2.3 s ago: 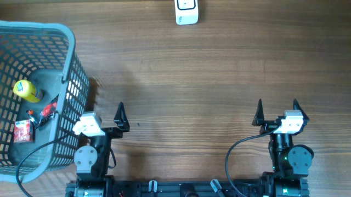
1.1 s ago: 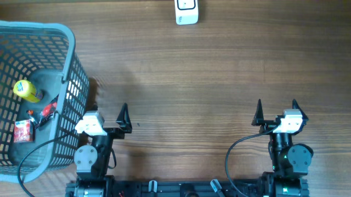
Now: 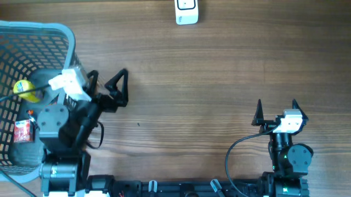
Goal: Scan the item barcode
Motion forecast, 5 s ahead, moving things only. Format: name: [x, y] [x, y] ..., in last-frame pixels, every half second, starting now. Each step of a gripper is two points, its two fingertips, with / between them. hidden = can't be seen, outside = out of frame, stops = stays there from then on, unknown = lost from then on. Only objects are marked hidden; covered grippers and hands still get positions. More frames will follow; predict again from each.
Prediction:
yellow bottle: [28, 91] hidden [28, 91] [28, 91] hidden hidden hidden hidden hidden [15, 42] [92, 37]
robot's left gripper: [96, 71]/[123, 70] [101, 50]/[128, 50] [2, 31]/[44, 8] outside [12, 99]/[24, 70] [24, 103]/[34, 78] [22, 107]/[29, 87] [23, 106]/[27, 94] [11, 94]/[15, 80] outside/[3, 42] [96, 32]/[101, 22]

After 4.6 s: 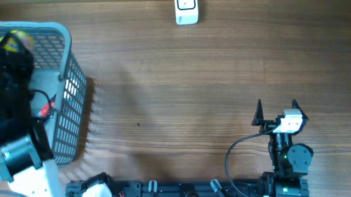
yellow bottle: [15, 42] [111, 35] [163, 68] [173, 88] hidden hidden hidden hidden hidden [177, 98] [177, 98]
robot's left gripper: [7, 50]/[10, 36] [117, 34]/[123, 24] [160, 69]/[169, 61] [164, 86]/[176, 80] [168, 89]/[183, 87] [173, 99]/[187, 109] [168, 97]/[188, 112] [166, 87]/[193, 91] [65, 43]/[100, 22] outside/[5, 74] [36, 114]/[32, 87]

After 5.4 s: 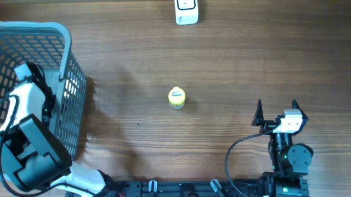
robot's left gripper: [53, 128]/[46, 105] [50, 123]/[44, 108] [49, 120]/[46, 113] [48, 116]/[46, 113] [47, 108]/[46, 106] [44, 105]/[44, 105] [44, 104]/[44, 104] [36, 87]/[36, 87] [35, 85]/[27, 70] [45, 99]/[34, 73] [55, 112]/[40, 90]

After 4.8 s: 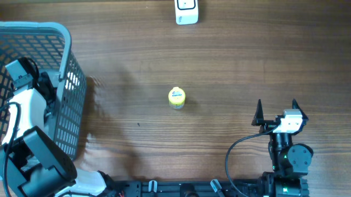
black and red packet: hidden [46, 105] [46, 104] [47, 103] hidden hidden hidden hidden hidden [60, 107] [59, 96]
robot's left gripper: [54, 105]/[44, 85] [55, 117]/[40, 96] [55, 125]/[41, 105] [47, 122]/[40, 112] [48, 123]/[38, 108] [51, 125]/[47, 107] [55, 127]/[53, 113] [54, 125]/[53, 119] [55, 124]/[54, 121] [63, 116]/[62, 112] [48, 87]/[48, 84]

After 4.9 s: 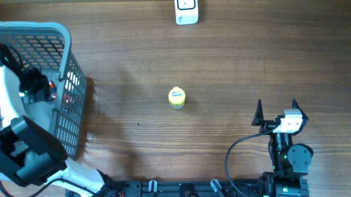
black and red packet: [59, 96] [58, 96] [58, 96] [58, 97] [56, 106] [57, 108] [57, 108] [57, 108] [50, 94] [50, 91] [49, 73]
robot's left gripper: [50, 91]/[50, 88] [42, 101]/[46, 73] [44, 113]/[53, 88] [49, 116]/[58, 92] [54, 115]/[62, 102] [54, 106]/[55, 105] [54, 105]/[54, 105] [55, 104]/[55, 104] [41, 89]/[41, 88] [41, 86]/[41, 86] [20, 58]/[20, 58]

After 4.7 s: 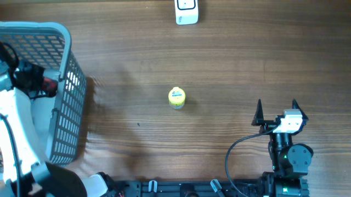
black and red packet: [47, 84] [50, 68] [53, 51] [81, 47] [131, 53] [152, 57] [161, 65] [157, 69] [154, 68] stops
robot's left gripper: [36, 77]/[36, 77] [14, 54]/[14, 54] [22, 46]/[22, 46] [90, 32]/[90, 32] [131, 45]/[131, 45] [142, 51]/[142, 51] [158, 57]/[158, 57] [159, 67]/[159, 67] [150, 74]/[169, 60] [74, 19]/outside outside

